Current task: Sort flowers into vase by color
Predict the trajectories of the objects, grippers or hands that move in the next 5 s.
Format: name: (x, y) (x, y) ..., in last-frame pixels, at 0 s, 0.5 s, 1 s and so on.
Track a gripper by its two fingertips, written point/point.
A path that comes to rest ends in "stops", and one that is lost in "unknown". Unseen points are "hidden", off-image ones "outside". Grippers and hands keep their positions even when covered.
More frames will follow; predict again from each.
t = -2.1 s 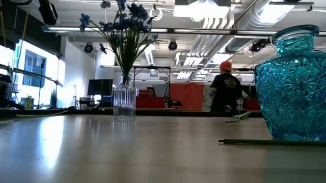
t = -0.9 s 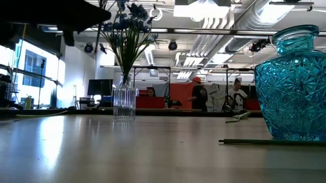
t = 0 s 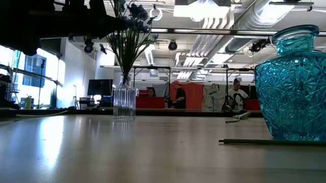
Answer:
blue flower sprig: (118, 9) (124, 14) (126, 18) (127, 25) (118, 16) (111, 8) (110, 7) (109, 7) (104, 5) (93, 5) hidden
robot's left gripper: (126, 24)/(126, 24) (130, 33)/(130, 33) (128, 39)/(128, 39) (127, 46)/(127, 46) (124, 32)/(124, 32) (118, 17)/(118, 17) (119, 21)/(119, 21) (118, 29)/(118, 29) (115, 21)/(115, 21) (94, 2)/(94, 2) outside
robot's right gripper: outside outside outside outside outside (146, 55)/(146, 55) (153, 68)/(153, 68) (139, 76)/(139, 76) (139, 78)/(139, 78) (138, 51)/(138, 51) outside

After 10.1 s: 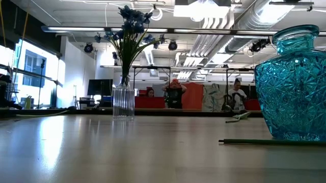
clear ribbed glass vase: (124, 100) (124, 100) (124, 100) (124, 100) (124, 100) (124, 100) (124, 100) (125, 100) (129, 100) (133, 100) (137, 100)
bunch of blue flowers: (129, 42) (129, 42) (129, 42) (129, 42) (129, 42) (129, 42) (129, 42) (132, 42) (138, 42) (142, 41) (146, 41)
blue flower sprig: hidden hidden hidden (105, 1) (94, 4) (99, 7) (108, 15) (117, 24) (123, 29) (125, 30) (129, 31)
robot's left gripper: outside outside outside outside (99, 20)/(99, 20) (105, 31)/(105, 31) (117, 39)/(117, 39) (123, 48)/(123, 48) (128, 51)/(128, 51) (128, 51)/(128, 51) (135, 56)/(135, 56)

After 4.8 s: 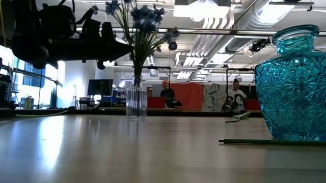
blue flower sprig: (127, 29) (131, 33) (129, 36) (126, 39) (124, 38) (122, 35) (121, 34) (124, 34) (126, 37) (128, 43) (130, 45)
robot's left gripper: (134, 49)/(134, 49) (137, 59)/(137, 59) (137, 72)/(137, 72) (136, 75)/(137, 74) (134, 74)/(137, 71) (133, 61)/(135, 56) (131, 55)/(132, 51) (132, 53)/(132, 52) (136, 55)/(136, 55) (136, 72)/(136, 72) (138, 74)/(138, 74)

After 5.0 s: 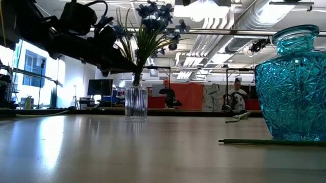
flower with long green stem: (47, 114) (47, 114) (47, 114) (47, 114) (47, 114) (47, 114) (47, 114) (52, 114) (63, 91) (73, 36) hidden
robot's left gripper: (138, 74)/(138, 74) (132, 67)/(134, 64) (114, 56)/(117, 50) (95, 20)/(97, 10) (69, 61)/(76, 63) (54, 95)/(65, 97) (50, 105)/(61, 107) (46, 116)/(58, 118) (59, 113)/(60, 113) (78, 49)/(78, 49) outside
robot's right gripper: outside outside outside outside (177, 14)/(183, 24) (178, 13)/(182, 23) (178, 15)/(183, 25) (179, 19)/(185, 27) (187, 23)/(191, 30) outside/(209, 2) outside

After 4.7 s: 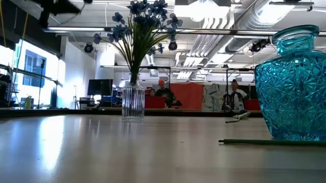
flower with long green stem: (76, 13) hidden hidden hidden hidden hidden hidden hidden (291, 3) hidden (286, 5)
robot's left gripper: (82, 16)/(82, 16) outside outside outside outside outside outside outside outside outside outside

